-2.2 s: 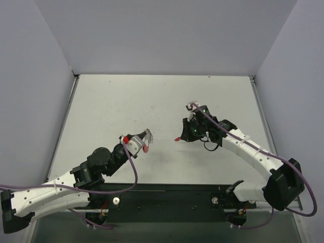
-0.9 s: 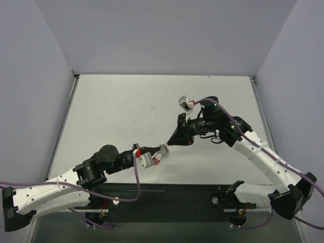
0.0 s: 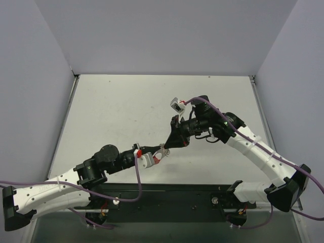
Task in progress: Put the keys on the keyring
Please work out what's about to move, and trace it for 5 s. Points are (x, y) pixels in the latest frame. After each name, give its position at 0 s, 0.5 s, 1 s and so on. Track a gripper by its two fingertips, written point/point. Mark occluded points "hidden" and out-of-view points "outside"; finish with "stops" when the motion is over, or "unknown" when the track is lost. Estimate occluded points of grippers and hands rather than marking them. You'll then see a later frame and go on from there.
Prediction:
metal keyring holder with red handle: (161, 153) (160, 152) (159, 148) (160, 140) (163, 142) (166, 148) (168, 150) (168, 152) stops
key with red tag: (165, 148) (164, 149) (160, 147) (159, 138) (161, 141) (163, 148) stops
robot's left gripper: (160, 146)/(160, 146) (159, 143)/(159, 143) (159, 140)/(159, 140) (158, 131)/(158, 131) (157, 131)/(157, 131) (163, 141)/(163, 141) (163, 142)/(163, 142) stops
robot's right gripper: (164, 146)/(164, 146) (160, 144)/(160, 144) (158, 142)/(158, 142) (157, 146)/(159, 141) (169, 141)/(172, 132) (168, 143)/(170, 133) (173, 148)/(173, 140) (173, 152)/(172, 146) (168, 146)/(167, 143) (167, 144)/(167, 143) (167, 143)/(167, 143)

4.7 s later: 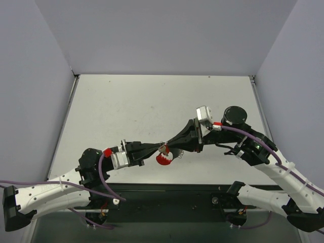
metal keyring holder with red handle: (169, 154) (169, 154) (167, 154) (166, 153) (165, 153) (164, 149) (169, 152) (173, 157) (172, 158) (169, 156) (167, 151)
key with red tag: (164, 150) (165, 149) (164, 148) (163, 147) (163, 143) (163, 137) (166, 144) (170, 150) (171, 151) (166, 149) (165, 145)
robot's left gripper: (164, 144)/(164, 144) (165, 143)/(165, 143) (165, 142)/(165, 142) (165, 141)/(165, 141) (158, 137)/(160, 142) (154, 131)/(160, 146) (149, 124)/(158, 143) (157, 125)/(164, 140) (159, 127)/(161, 131) (161, 131)/(164, 134) (163, 136)/(165, 138)
robot's right gripper: (167, 143)/(167, 143) (167, 144)/(166, 141) (166, 143)/(166, 141) (166, 141)/(166, 141) (167, 136)/(167, 136) (167, 134)/(167, 134) (169, 140)/(169, 140) (172, 144)/(172, 144) (174, 144)/(174, 144) (170, 143)/(170, 143) (168, 139)/(168, 139)

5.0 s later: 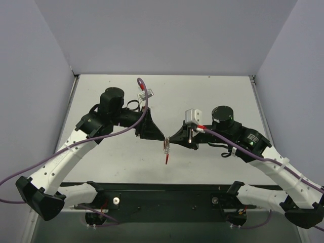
metal keyring holder with red handle: (167, 150) (168, 151) (168, 149) (168, 148) (169, 147) (169, 146) (169, 147) (166, 151) (166, 152) (165, 151) (162, 143)
key with red tag: (165, 144) (164, 143) (165, 142) (166, 142) (166, 141) (166, 141) (166, 141) (164, 145) (164, 146) (163, 145) (161, 137)
robot's left gripper: (163, 136)/(165, 138) (165, 137)/(165, 137) (165, 136)/(165, 136) (165, 137)/(165, 137) (167, 136)/(167, 136) (161, 134)/(165, 140) (150, 122)/(155, 138) (154, 122)/(157, 135) (163, 128)/(164, 141) (165, 133)/(165, 139) (165, 135)/(165, 135)
robot's right gripper: (168, 139)/(168, 139) (168, 138)/(168, 138) (169, 134)/(169, 134) (169, 132)/(169, 132) (169, 132)/(169, 132) (169, 130)/(169, 130) (169, 134)/(169, 134) (165, 137)/(165, 137) (164, 138)/(164, 138) (165, 138)/(165, 138) (165, 137)/(166, 134)

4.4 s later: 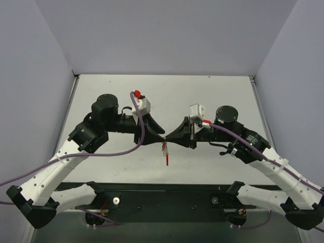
metal keyring holder with red handle: (166, 152) (163, 145) (160, 137) (157, 135) (155, 138) (154, 139) (153, 140) (158, 142) (158, 139) (157, 135) (156, 131)
key with red tag: (164, 147) (161, 139) (159, 130) (156, 129) (154, 132) (152, 134) (150, 137) (156, 136) (156, 134) (155, 129) (154, 126)
robot's left gripper: (165, 132)/(165, 140) (165, 136)/(165, 136) (160, 126)/(160, 126) (156, 121)/(156, 121) (157, 131)/(157, 131) (153, 124)/(153, 124) (150, 128)/(150, 128) (153, 128)/(153, 128) (153, 126)/(153, 126) (152, 121)/(152, 121) (152, 117)/(152, 117)
robot's right gripper: (165, 138)/(165, 138) (165, 136)/(165, 136) (167, 141)/(172, 118) (161, 139)/(169, 119) (155, 143)/(163, 125) (146, 162)/(151, 143) (152, 156)/(160, 140) (151, 154)/(156, 142) (153, 153)/(159, 139) (157, 149)/(166, 130) (154, 157)/(159, 137)

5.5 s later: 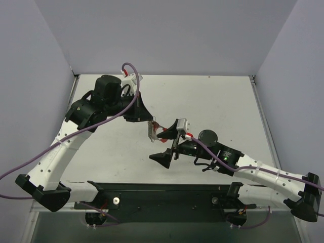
metal keyring holder with red handle: (157, 132) (159, 132) (158, 128) (156, 128) (156, 125) (156, 123) (156, 124) (152, 130) (154, 129) stops
robot's left gripper: (152, 117)/(152, 117) (153, 118)/(153, 118) (154, 117)/(154, 117) (154, 119)/(154, 119) (155, 119)/(155, 119) (155, 118)/(155, 118) (153, 120)/(153, 120) (151, 124)/(151, 124) (152, 126)/(152, 126) stops
robot's right gripper: (150, 155)/(157, 136) (152, 147)/(161, 128) (153, 143)/(164, 124) (153, 137)/(161, 125) (156, 129)/(161, 123) (158, 124)/(158, 124) stops

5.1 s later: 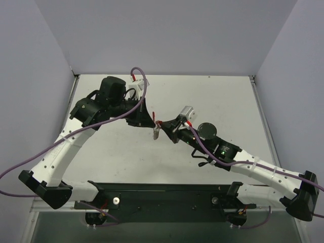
metal keyring holder with red handle: (155, 127) (157, 129) (155, 130) (155, 144) (158, 140) (154, 139) (154, 139) (157, 132) (156, 132) (149, 138) (141, 146)
key with red tag: (159, 124) (160, 125) (163, 129) (153, 138) (153, 136) (152, 135) (151, 134) (154, 129) (154, 128) (147, 135) (139, 145)
robot's left gripper: (155, 125)/(155, 125) (156, 126)/(156, 126) (154, 127)/(154, 127) (154, 127)/(154, 127) (154, 127)/(154, 127) (152, 125)/(152, 125) (152, 124)/(152, 124) (155, 119)/(155, 119) (153, 118)/(153, 118) (147, 122)/(147, 122) (137, 137)/(137, 137)
robot's right gripper: (160, 123)/(160, 123) (159, 124)/(160, 123) (163, 126)/(175, 112) (163, 136)/(174, 118) (162, 138)/(172, 120) (162, 138)/(172, 120) (163, 139)/(174, 120) (165, 138)/(176, 120) (157, 138)/(164, 123) (157, 136)/(166, 121) (160, 139)/(169, 124)

